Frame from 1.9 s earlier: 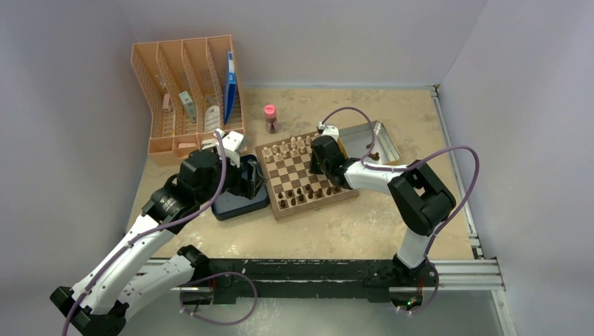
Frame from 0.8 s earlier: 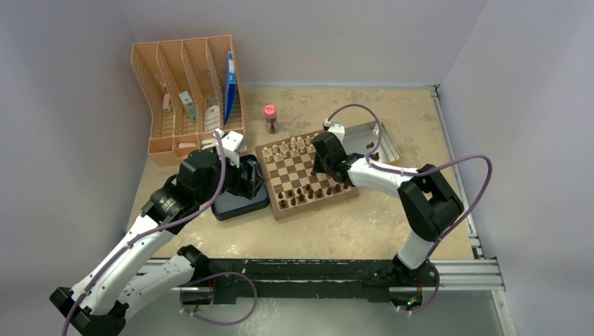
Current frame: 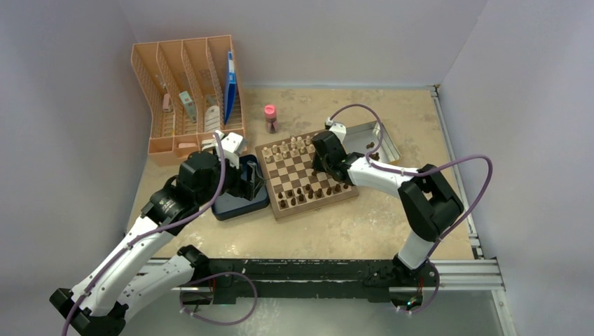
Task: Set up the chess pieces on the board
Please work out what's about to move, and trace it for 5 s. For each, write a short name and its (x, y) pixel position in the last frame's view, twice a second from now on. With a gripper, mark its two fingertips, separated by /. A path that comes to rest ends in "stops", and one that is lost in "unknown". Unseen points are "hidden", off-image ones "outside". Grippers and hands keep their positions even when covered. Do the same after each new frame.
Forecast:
dark chess pawn: (314, 173) (314, 173) (314, 172) (314, 172) (315, 172) (315, 172) (314, 172) (312, 170) (311, 169) (307, 161) (303, 150)
robot's left gripper: (244, 170)/(264, 180) (244, 170)/(264, 180) (244, 170)/(264, 180) (243, 170)/(263, 179) (243, 169)/(263, 179) (242, 169)/(263, 179) (242, 169)/(262, 179) (241, 169)/(262, 178) (243, 170)/(263, 178) (264, 169)/(280, 173) (280, 162)/(293, 163)
robot's right gripper: (314, 161)/(318, 162) (315, 165)/(319, 166) (313, 165)/(317, 166) (315, 159)/(320, 161) (316, 160)/(320, 163) (315, 163)/(320, 166) (316, 167)/(321, 171) (315, 167)/(318, 169) (315, 168)/(316, 168) (310, 161)/(311, 161) (306, 146)/(307, 146)

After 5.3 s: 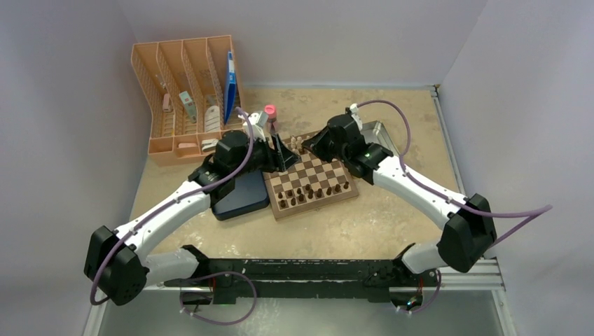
dark chess pawn: (302, 148) (301, 147) (300, 148) (298, 150) (298, 150) (299, 156) (295, 162) (290, 169) (286, 175) (291, 166) (303, 156)
robot's left gripper: (286, 155)/(299, 157) (291, 153)/(303, 154) (293, 152)/(304, 153) (297, 153)/(303, 153) (298, 153)/(303, 153) (300, 157)/(302, 158) (292, 164)/(294, 167) (286, 169)/(287, 174) (288, 173)/(289, 177) (285, 168)/(288, 178) (262, 161)/(280, 183)
robot's right gripper: (304, 144)/(305, 145) (303, 143)/(304, 143) (302, 145)/(303, 146) (301, 149)/(302, 149) (301, 148)/(302, 148) (301, 151)/(303, 152) (311, 147)/(316, 146) (298, 166)/(301, 163) (288, 173)/(289, 170) (288, 169)/(288, 169) (309, 149)/(310, 149)

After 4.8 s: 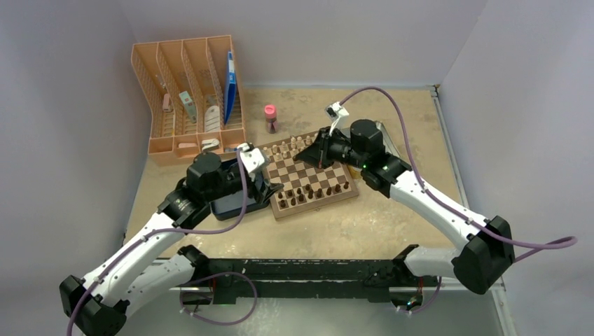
dark chess pawn: (294, 159) (314, 162) (321, 173) (319, 181) (317, 185) stops
robot's left gripper: (270, 161)/(283, 183) (253, 164)/(276, 179) (240, 165)/(266, 171) (234, 172)/(259, 171) (231, 172)/(256, 173) stops
robot's right gripper: (298, 155)/(299, 154) (326, 153)/(326, 153) (321, 168)/(322, 168) (320, 177)/(320, 177) (315, 178)/(316, 178) stops

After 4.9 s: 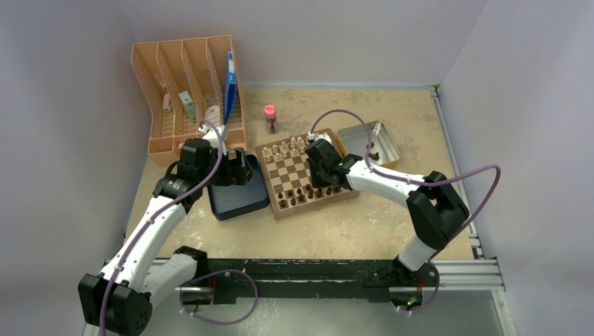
robot's right gripper: (314, 182)/(316, 182) (316, 183)/(317, 183) (314, 182)/(318, 182) (313, 171)/(318, 170) (357, 132)/(362, 134) (373, 146)/(376, 148) (375, 140)/(379, 143) (372, 142)/(377, 145) (371, 144)/(375, 146) (373, 143)/(376, 145) (364, 138)/(366, 139)

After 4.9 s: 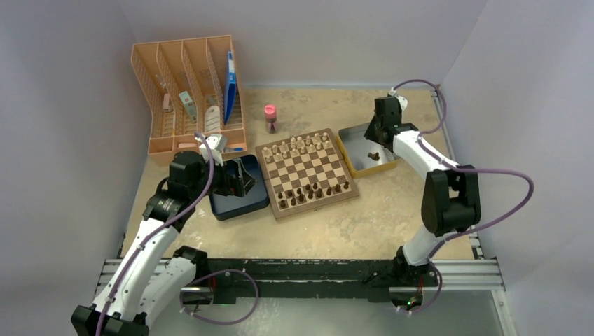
dark chess pawn: hidden (335, 164) (335, 176) (326, 170) (317, 164) (310, 153) (307, 147) (308, 146) (309, 146) hidden hidden
robot's left gripper: (233, 176)/(256, 180) (234, 176)/(256, 181) (235, 176)/(256, 181) (235, 176)/(256, 181) (249, 166)/(261, 169) (293, 150)/(303, 155) (307, 144)/(317, 150) (309, 144)/(314, 147) (310, 146)/(312, 147) (306, 154)/(308, 156) (318, 158)/(320, 159)
robot's right gripper: (369, 134)/(371, 135) (336, 161)/(339, 161) (334, 175)/(336, 175) (329, 168)/(332, 168) (318, 163)/(321, 164) (310, 148)/(311, 150) (309, 144)/(310, 145) (310, 143)/(311, 145) (311, 145)/(312, 146) (325, 143)/(329, 148) (357, 131)/(364, 134)

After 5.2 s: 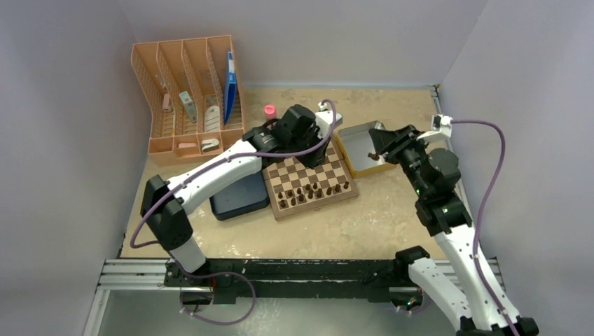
robot's left gripper: (323, 160)/(325, 161) (329, 174)/(331, 175) (328, 177)/(329, 178) (325, 181)/(326, 183) (324, 182)/(326, 183) (324, 183)/(326, 184) (323, 184)/(326, 186) (324, 182)/(327, 186) (325, 160)/(336, 169) (263, 149)/(284, 157) (238, 182)/(260, 188)
robot's right gripper: (372, 129)/(379, 132) (386, 133)/(395, 136) (392, 131)/(401, 134) (395, 129)/(405, 133) (396, 129)/(405, 132) (397, 129)/(406, 132) (397, 129)/(406, 132) (397, 128)/(407, 132) (389, 132)/(399, 135) (363, 142)/(372, 145) (354, 147)/(362, 151)

